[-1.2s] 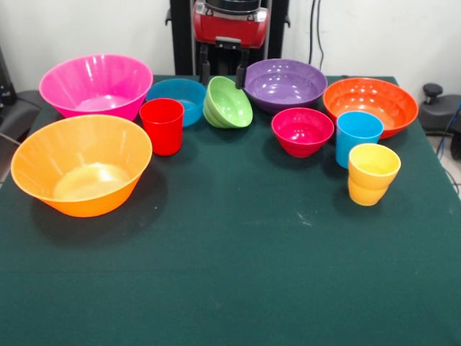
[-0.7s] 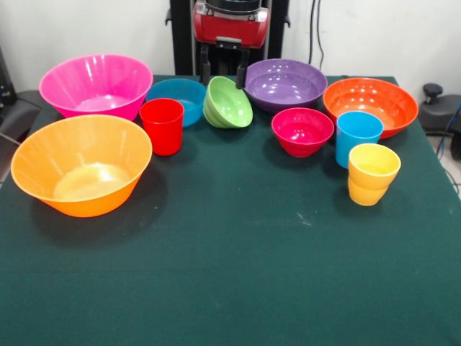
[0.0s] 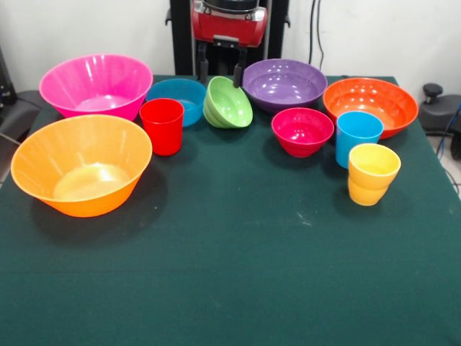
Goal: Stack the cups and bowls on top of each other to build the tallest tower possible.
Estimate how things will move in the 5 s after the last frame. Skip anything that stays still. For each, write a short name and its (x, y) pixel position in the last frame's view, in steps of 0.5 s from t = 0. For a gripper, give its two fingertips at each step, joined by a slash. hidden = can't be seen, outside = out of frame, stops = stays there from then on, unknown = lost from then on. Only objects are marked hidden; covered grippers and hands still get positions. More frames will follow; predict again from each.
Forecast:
gripper: (236, 86)/(210, 82) (241, 85)/(215, 82) (247, 86)/(221, 82) (250, 85)/(224, 82) (249, 85)/(223, 82) (247, 84)/(221, 80) (231, 83)/(205, 79) (230, 85)/(204, 80) (231, 86)/(204, 82) (229, 81)/(203, 76) (235, 77)/(209, 72)

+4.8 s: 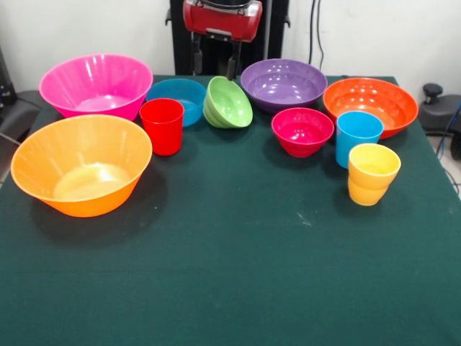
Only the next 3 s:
gripper: (229, 79)/(203, 74) (244, 75)/(218, 70) (244, 74)/(217, 70) (238, 74)/(210, 69) (241, 74)/(214, 70) (252, 74)/(224, 70) (282, 73)/(256, 70)

